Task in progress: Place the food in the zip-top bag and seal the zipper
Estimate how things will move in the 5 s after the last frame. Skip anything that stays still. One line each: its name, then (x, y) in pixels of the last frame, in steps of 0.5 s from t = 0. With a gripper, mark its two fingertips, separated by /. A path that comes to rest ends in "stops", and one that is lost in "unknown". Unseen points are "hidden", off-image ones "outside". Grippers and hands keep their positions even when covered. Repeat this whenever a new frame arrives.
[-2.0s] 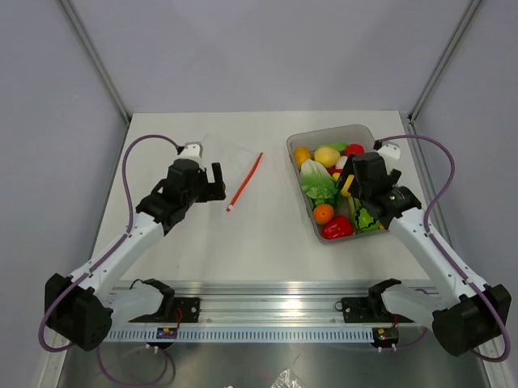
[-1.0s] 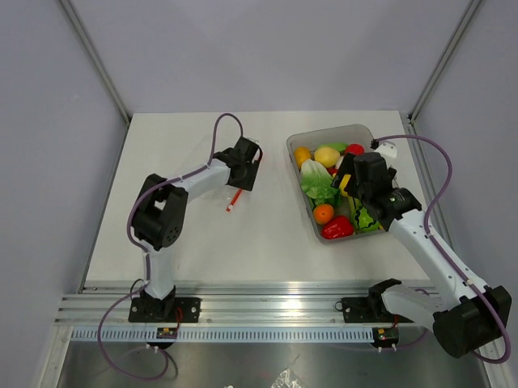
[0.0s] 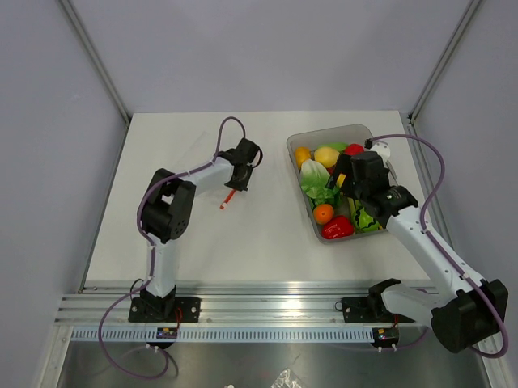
clear zip-top bag with orange zipper: (213, 167) (213, 167) (213, 167) (209, 167) (212, 174) (221, 184) (226, 188) (228, 188) (231, 189) stops
robot's left gripper: (236, 188)/(236, 188) (236, 180)/(237, 181) (227, 187)/(238, 190) (233, 187)/(233, 187) (236, 193)/(236, 193) (248, 197)/(248, 197) (249, 197)/(249, 197) (250, 195)/(250, 195) (247, 194)/(247, 194) (246, 197)/(256, 196) (252, 199)/(262, 198)
robot's right gripper: (331, 178)/(357, 188) (296, 189)/(322, 195) (300, 186)/(326, 193) (300, 186)/(326, 192) (296, 187)/(322, 194) (269, 197)/(290, 202) (257, 186)/(277, 192) (254, 185)/(273, 191) (264, 186)/(264, 186) stops

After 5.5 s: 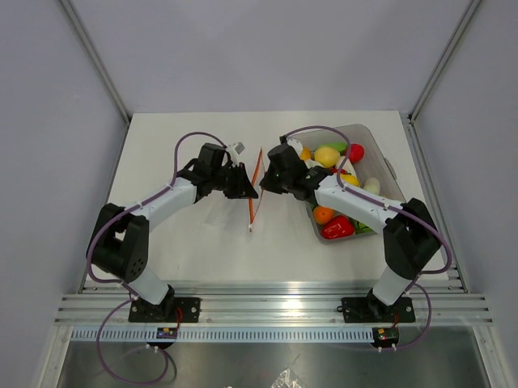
clear zip-top bag with orange zipper: (234, 192) (242, 185) (251, 178) (256, 179) (260, 185) (257, 184) (256, 183) (256, 183) (256, 183) (260, 183) (273, 186)
green and white lettuce: (319, 183) (319, 183) (319, 183) (319, 183) (319, 183) (319, 183) (319, 183) (321, 184) (322, 185) (326, 179) (328, 166)
robot's left gripper: (256, 195)/(258, 195) (247, 181)/(247, 181) (237, 144)/(237, 144) (256, 188)/(256, 188) (270, 178)/(270, 178) (264, 182)/(264, 182) (265, 179)/(265, 179) (265, 179)/(265, 179) (264, 179)/(264, 179) (271, 177)/(271, 177) (287, 182)/(287, 182)
robot's right gripper: (262, 184)/(262, 184) (279, 191)/(279, 191) (282, 160)/(282, 160) (291, 187)/(298, 188) (289, 182)/(304, 184) (323, 152)/(346, 161) (303, 174)/(329, 174) (304, 178)/(329, 177) (309, 183)/(330, 181) (323, 167)/(333, 167) (326, 160)/(337, 161)

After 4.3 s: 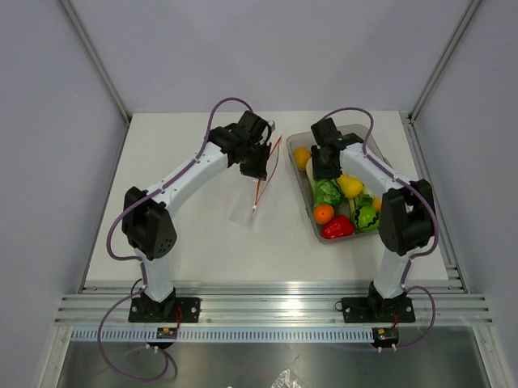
clear zip-top bag with orange zipper: (256, 183) (268, 185) (273, 187) (272, 186) (272, 184) (272, 181) (271, 181) (269, 179) stops
green and white lettuce: (325, 183) (327, 170) (318, 170) (330, 188) (326, 184) (321, 183) (321, 178) (331, 170) stops
robot's left gripper: (265, 178)/(265, 178) (286, 182)/(286, 182) (286, 184)/(286, 184) (285, 183)/(285, 183) (284, 181)/(284, 181) (283, 179)/(283, 179) (280, 178)/(280, 178) (278, 177)/(278, 177) (274, 180)/(274, 180) stops
robot's right gripper: (318, 179)/(327, 178) (332, 158)/(343, 159) (316, 165)/(326, 165) (331, 180)/(340, 188) (338, 168)/(360, 180) (321, 209)/(344, 216) (320, 197)/(325, 200) (326, 167)/(326, 167) (328, 176)/(328, 176) (326, 143)/(350, 154) (329, 169)/(352, 183)

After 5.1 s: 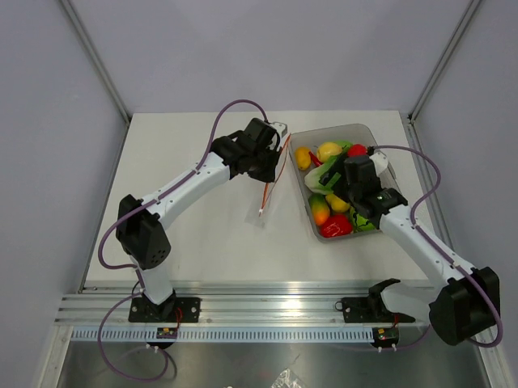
clear zip-top bag with orange zipper: (266, 182) (266, 180) (266, 179) (266, 181) (266, 185) (265, 187) (264, 187) (269, 187) (275, 186) (290, 186) (294, 188)
green and white lettuce: (329, 175) (329, 175) (330, 174) (330, 167) (326, 150) (313, 151) (307, 162) (311, 168) (313, 164) (323, 156) (333, 158)
robot's left gripper: (273, 179)/(273, 179) (273, 177)/(273, 177) (272, 177)/(272, 177) (274, 179)/(274, 179) (277, 183)/(277, 183) (278, 181)/(278, 181) (277, 182)/(277, 182) (289, 179)/(289, 179) (294, 174)/(294, 174) (298, 177)/(298, 177) (302, 176)/(302, 176)
robot's right gripper: (323, 177)/(345, 192) (319, 171)/(337, 190) (323, 172)/(332, 186) (331, 174)/(332, 176) (331, 154)/(333, 155) (311, 157)/(312, 158) (305, 176)/(307, 177) (308, 176)/(310, 176) (315, 168)/(317, 169) (322, 165)/(324, 166) (334, 169)/(336, 170)

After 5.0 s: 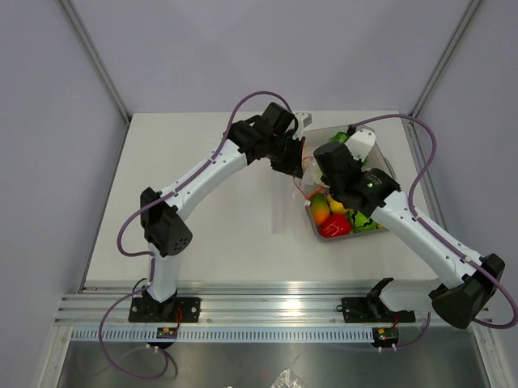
clear zip-top bag with orange zipper: (294, 188) (290, 190) (287, 193) (284, 195) (282, 197) (280, 199) (281, 197) (282, 195) (283, 193) (284, 195) (286, 199)
green and white lettuce: (333, 158) (328, 160) (320, 161) (319, 164) (320, 168) (321, 171) (324, 173) (327, 175) (330, 177) (330, 174) (332, 178)
robot's left gripper: (302, 176)/(302, 176) (298, 180)/(298, 180) (297, 182)/(297, 182) (299, 182)/(299, 182) (304, 182)/(304, 182) (308, 184)/(308, 184) (320, 185)/(320, 185) (314, 188)/(314, 188) (308, 194)/(308, 194) (314, 193)/(314, 193) (322, 192)/(322, 192)
robot's right gripper: (334, 169)/(336, 169) (328, 165)/(330, 166) (316, 163)/(318, 164) (313, 178)/(315, 179) (318, 172)/(320, 173) (311, 185)/(312, 186) (324, 186)/(325, 187) (319, 189)/(320, 190) (326, 187)/(327, 188) (315, 183)/(316, 184) (326, 186)/(327, 187)

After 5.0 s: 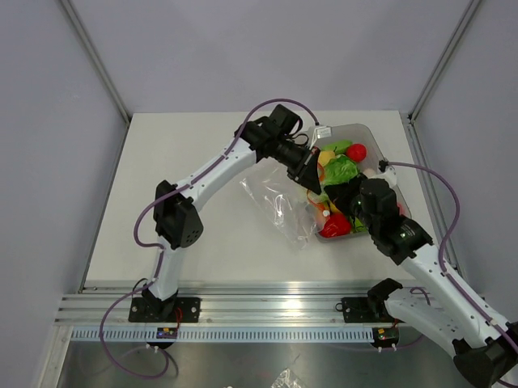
clear zip-top bag with orange zipper: (286, 200) (294, 200) (285, 198) (285, 197) (288, 197) (290, 197) (292, 196) (297, 188) (299, 178) (310, 171) (310, 171)
green and white lettuce: (333, 179) (334, 184) (327, 178) (327, 176) (327, 176) (328, 176) (330, 176) (336, 172) (340, 169) (333, 164) (333, 162)
robot's left gripper: (320, 191)/(320, 191) (309, 196)/(309, 196) (303, 195)/(303, 195) (318, 192)/(318, 192) (325, 183)/(325, 183) (325, 178)/(325, 178) (327, 175)/(327, 175) (328, 165)/(328, 165) (327, 158)/(327, 158) (320, 165)/(320, 165) (307, 163)/(307, 163)
robot's right gripper: (327, 188)/(328, 189) (330, 196)/(331, 197) (322, 186)/(324, 187) (322, 184)/(323, 185) (327, 187)/(328, 188) (320, 186)/(327, 190) (316, 177)/(334, 186) (323, 169)/(340, 178) (332, 173)/(347, 182) (331, 182)/(343, 192) (326, 179)/(326, 179)

